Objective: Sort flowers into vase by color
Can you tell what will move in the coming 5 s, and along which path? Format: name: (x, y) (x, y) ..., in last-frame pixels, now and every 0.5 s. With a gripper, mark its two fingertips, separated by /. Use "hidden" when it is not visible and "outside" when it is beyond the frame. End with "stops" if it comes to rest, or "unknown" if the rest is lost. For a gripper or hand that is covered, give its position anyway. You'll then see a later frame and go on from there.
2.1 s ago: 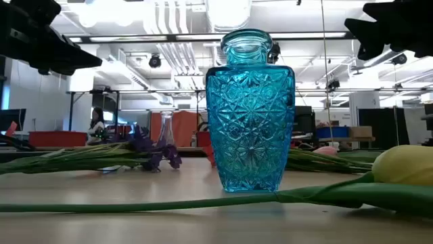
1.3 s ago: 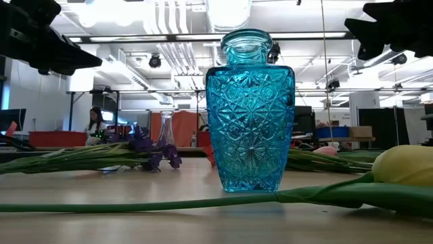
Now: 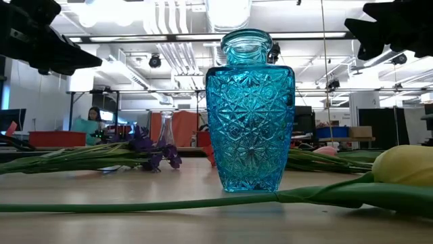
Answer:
red flower bunch: (294, 160) (294, 160) (294, 160) (294, 160) (294, 160) (294, 160) (294, 160) (292, 159) (291, 149) (279, 81) (263, 28)
robot's left gripper: (100, 63)/(100, 63) (105, 8)/(105, 8) (112, 18)/(112, 18) (122, 34)/(122, 34) (131, 11)/(131, 11) (130, 9)/(130, 9) (129, 9)/(129, 9) (130, 9)/(130, 9) (130, 10)/(130, 10) stops
robot's right gripper: (360, 16)/(344, 27) (354, 10)/(340, 32) (339, 48)/(333, 69) (332, 92)/(338, 104) (322, 103)/(332, 115) (317, 139)/(326, 142) (324, 162)/(332, 161) (322, 162)/(325, 162) (321, 159)/(321, 159) (277, 78)/(277, 78) outside

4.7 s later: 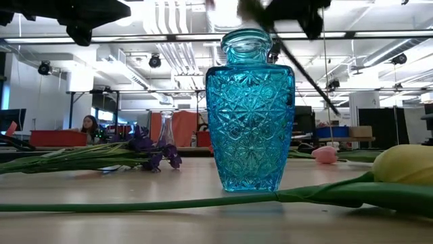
red flower bunch: (267, 28) (260, 28) (253, 27) (248, 45) (244, 73) (249, 73) stops
purple flower bunch: (95, 156) (95, 156) (95, 156) (95, 156) (95, 156) (95, 156) (95, 156) (99, 154) (108, 128) (123, 58) hidden
robot's left gripper: (130, 11)/(130, 11) (130, 13)/(130, 13) (130, 13)/(130, 13) (130, 13)/(130, 13) (130, 13)/(130, 13) (133, 29)/(133, 21) (65, 114)/(66, 110) (53, 170)/(55, 180) (57, 157)/(57, 158) outside outside
robot's right gripper: (262, 14)/(262, 15) outside outside outside outside (310, 2)/(303, 37) outside/(383, 2) outside outside outside outside

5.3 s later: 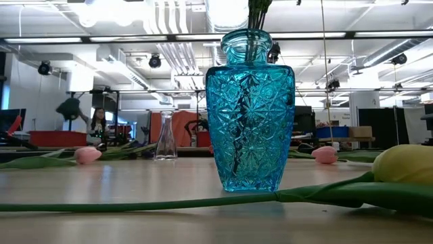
purple flower bunch: hidden hidden hidden hidden hidden (248, 10) (246, 15) (243, 23) (243, 31) (244, 37) (244, 46)
robot's left gripper: outside outside outside outside outside outside (101, 14)/outside (92, 64)/(87, 46) (60, 113)/(61, 102) (49, 130)/(55, 124) (42, 133)/(49, 130)

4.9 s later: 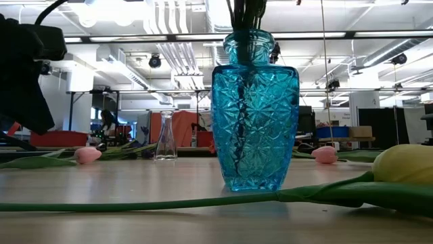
purple flower bunch: (244, 45) (245, 50) (245, 53) (244, 66) stops
pink tulip: (47, 161) (47, 161) (47, 161) (47, 161) (47, 161) (75, 115) (111, 56) (136, 38) (157, 28) (167, 43) (171, 57)
robot's left gripper: (45, 132)/(51, 129) (29, 141)/(36, 141) (16, 149)/(24, 158) (4, 160)/(12, 170) (6, 166)/(9, 168) (24, 141)/(24, 141) (108, 7)/(108, 7) outside outside (168, 35)/(168, 35) (174, 46)/(174, 46)

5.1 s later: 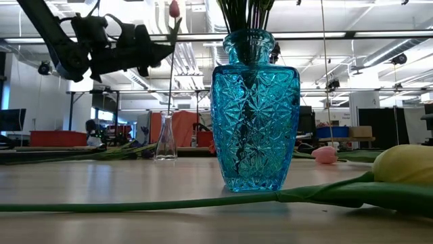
pink tulip: (172, 60) (174, 69) (185, 91) (179, 86) stops
pink tulip: (365, 157) (365, 157) (365, 157) (365, 157) (365, 157) (365, 158) (364, 148) (337, 75) hidden hidden hidden
robot's left gripper: (174, 48)/(174, 48) (174, 54)/(175, 52) (167, 65)/(168, 57) (160, 49)/(159, 39) (156, 33)/(153, 22) (156, 34)/(153, 23) (156, 33)/(153, 22) (164, 7)/outside outside outside outside
robot's right gripper: outside outside outside/(308, 1) (328, 68)/(338, 72) (351, 127)/(360, 130) (372, 151)/(379, 153) (368, 157)/(369, 157) (317, 69)/(317, 69) outside outside outside

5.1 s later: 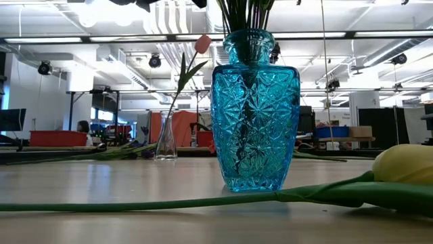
pink tulip: hidden hidden hidden (167, 26) (167, 41) (171, 53) (173, 67) (173, 89) (176, 90) (179, 91) (179, 91)
robot's left gripper: outside outside outside outside (171, 37)/(171, 37) (177, 47)/(177, 47) (179, 54)/(179, 53) (174, 59)/(176, 56) (148, 50)/(149, 43) (144, 35)/(142, 27) (143, 51)/(141, 43)
robot's right gripper: outside outside outside outside outside outside outside outside outside/(256, 4) (265, 45)/(271, 49) (276, 87)/(282, 89)

